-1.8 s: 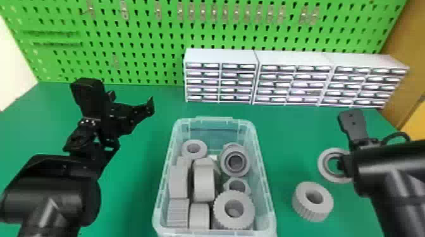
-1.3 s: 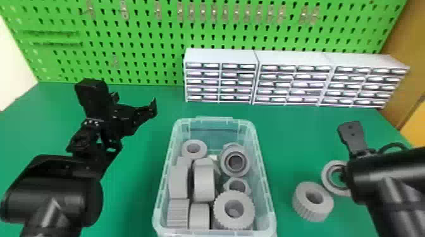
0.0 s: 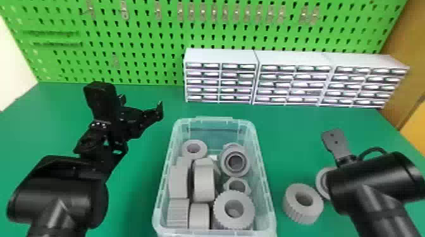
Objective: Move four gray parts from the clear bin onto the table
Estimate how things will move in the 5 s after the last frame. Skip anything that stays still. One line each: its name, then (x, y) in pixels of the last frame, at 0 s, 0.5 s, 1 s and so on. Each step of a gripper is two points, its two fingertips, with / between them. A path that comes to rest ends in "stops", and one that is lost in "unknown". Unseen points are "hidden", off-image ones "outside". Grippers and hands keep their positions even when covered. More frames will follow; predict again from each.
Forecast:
robot's right gripper: (344, 180)/(353, 178) (340, 180)/(349, 179) (341, 185)/(349, 185) (335, 183)/(357, 182) (334, 175)/(358, 174) (314, 151)/(337, 146) (265, 139)/(285, 130) (233, 145)/(251, 136) (228, 150)/(245, 145) (241, 177)/(260, 174) (244, 186)/(264, 183)

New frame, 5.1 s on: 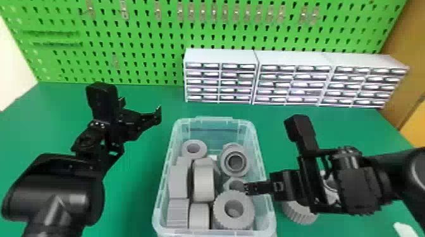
robot's left gripper: (129, 100)/(162, 108) (131, 100)/(163, 108) (131, 100)/(164, 108) (132, 98)/(165, 106) (136, 98)/(168, 106) (138, 99)/(170, 107) (140, 100)/(172, 109) stops
robot's right gripper: (245, 186)/(265, 184) (244, 186)/(264, 183) (244, 185)/(264, 182) (240, 185)/(260, 182) (236, 186)/(255, 181) (220, 186)/(237, 182) (212, 181)/(228, 177) (203, 180)/(217, 175) (196, 182)/(210, 178) (194, 186)/(208, 181) (192, 188)/(207, 184)

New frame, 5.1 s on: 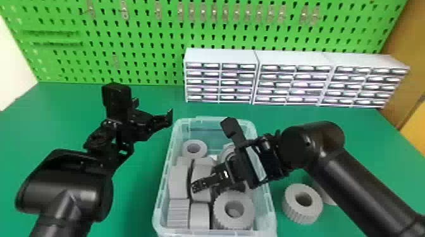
gray bearing: (201, 183) (202, 183) (205, 176) (206, 171) (213, 154) (234, 134) (267, 125) (290, 129) (296, 141) (293, 158) (292, 167)
robot's right gripper: (191, 187)/(205, 183) (187, 187)/(201, 182) (189, 179)/(194, 177) (189, 177)/(195, 175) (196, 159)/(201, 157) (218, 133)/(223, 133) (247, 122)/(252, 122) (280, 129)/(286, 129) (278, 141)/(285, 140) (274, 166)/(280, 165) (276, 169)/(282, 168)

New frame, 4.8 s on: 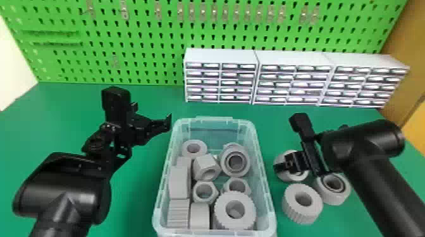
robot's right gripper: (275, 169)/(281, 168) (277, 170)/(283, 169) (279, 172)/(290, 170) (278, 172)/(294, 169) (281, 161)/(297, 157) (277, 144)/(294, 137) (260, 136)/(277, 126) (241, 143)/(258, 131) (247, 144)/(265, 133) (257, 148)/(277, 137) (261, 154)/(280, 144)

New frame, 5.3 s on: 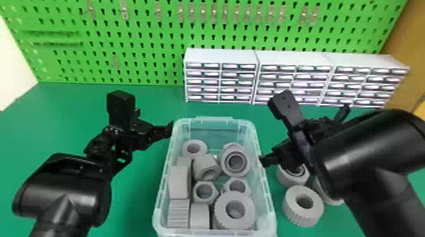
robot's right gripper: (261, 158)/(280, 147) (260, 159)/(278, 149) (259, 160)/(277, 149) (257, 156)/(275, 144) (252, 149)/(269, 135) (248, 149)/(263, 135) (247, 151)/(261, 135) (245, 151)/(257, 134) (237, 152)/(247, 134) (238, 156)/(246, 137) (236, 160)/(244, 141)

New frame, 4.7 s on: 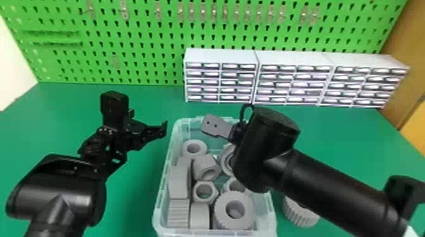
gray bearing: (235, 162) (235, 162) (235, 162) (235, 162) (234, 162) (232, 159) (228, 150) (229, 121) (252, 102) (282, 110) (310, 125)
robot's right gripper: (237, 157)/(244, 138) (237, 160)/(244, 142) (241, 158)/(248, 140) (242, 161)/(248, 144) (242, 156)/(244, 151) (242, 155)/(244, 150) (238, 142)/(240, 137) (238, 112)/(241, 107) (263, 94)/(267, 89) (296, 104)/(301, 100) (326, 125)/(332, 122)

